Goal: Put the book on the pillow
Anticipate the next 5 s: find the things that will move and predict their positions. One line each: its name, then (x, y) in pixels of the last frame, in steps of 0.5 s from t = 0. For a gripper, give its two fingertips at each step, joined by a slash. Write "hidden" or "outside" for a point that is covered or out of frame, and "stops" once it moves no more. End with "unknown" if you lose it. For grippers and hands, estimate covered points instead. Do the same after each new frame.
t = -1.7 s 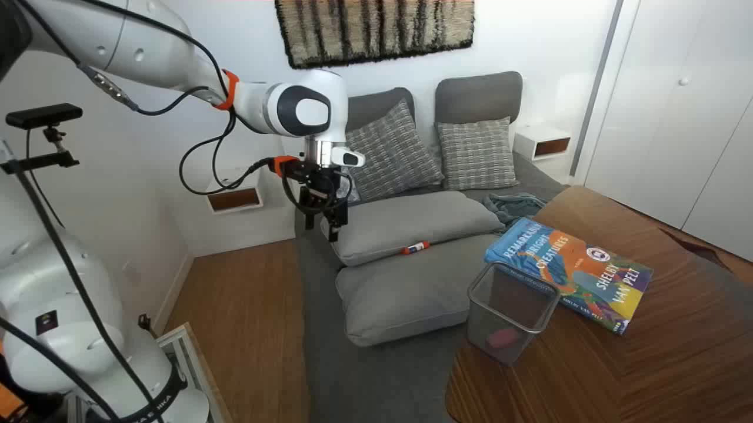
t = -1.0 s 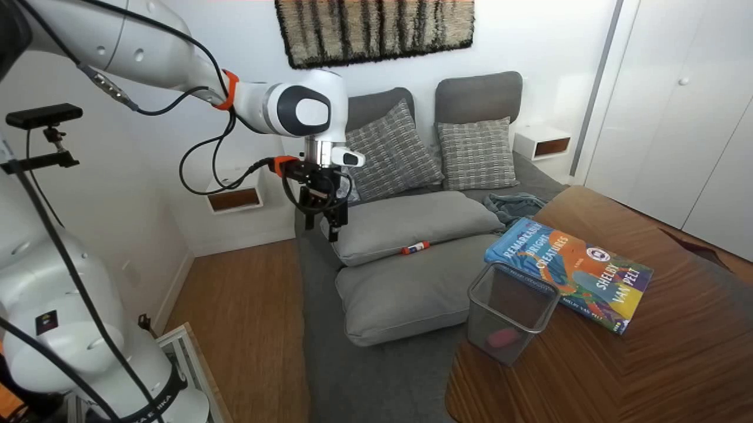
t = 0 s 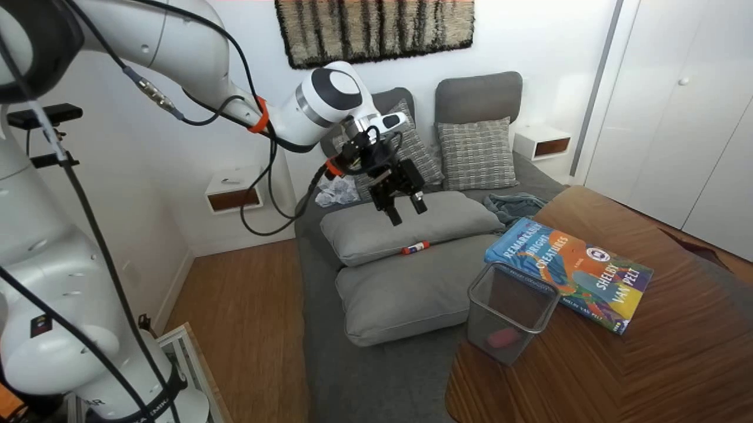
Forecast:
gripper: (423, 212)/(401, 224) (439, 213)/(418, 227) (447, 210)/(430, 229) (463, 199)/(452, 225) (474, 205)/(465, 235) (482, 209)/(477, 242) (485, 218)/(481, 252) (490, 221)/(486, 256) (498, 231)/(494, 261) (499, 238)/(495, 264) (499, 248)/(497, 261)

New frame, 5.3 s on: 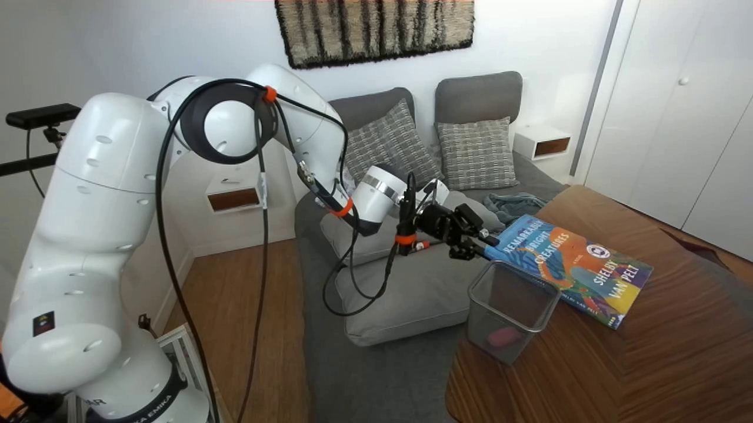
colorful hardcover book: (567, 267) (554, 256) (555, 256) (560, 256) (564, 256) (542, 235) (503, 198) (464, 162) (456, 177) (456, 204) (458, 227)
gripper: (496, 244)/(494, 256) (486, 232)/(483, 244) (488, 219)/(483, 247) (511, 217)/(502, 250) (515, 232)/(508, 252) (507, 224)/(503, 236) (470, 165)/(470, 178) (431, 151)/(428, 161) (435, 176)/(429, 186) (431, 191)/(425, 200) (442, 214)/(437, 223)

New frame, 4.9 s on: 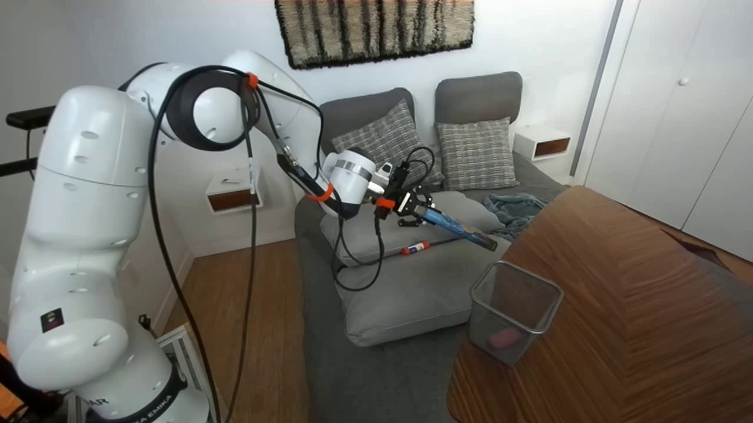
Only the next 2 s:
colorful hardcover book: (455, 228) (472, 220) (475, 214) (469, 227) (460, 239)
gripper: (439, 212)/(434, 222) (457, 204)/(454, 214) (457, 200)/(455, 210) (451, 217)/(448, 227) (445, 228)/(441, 237)

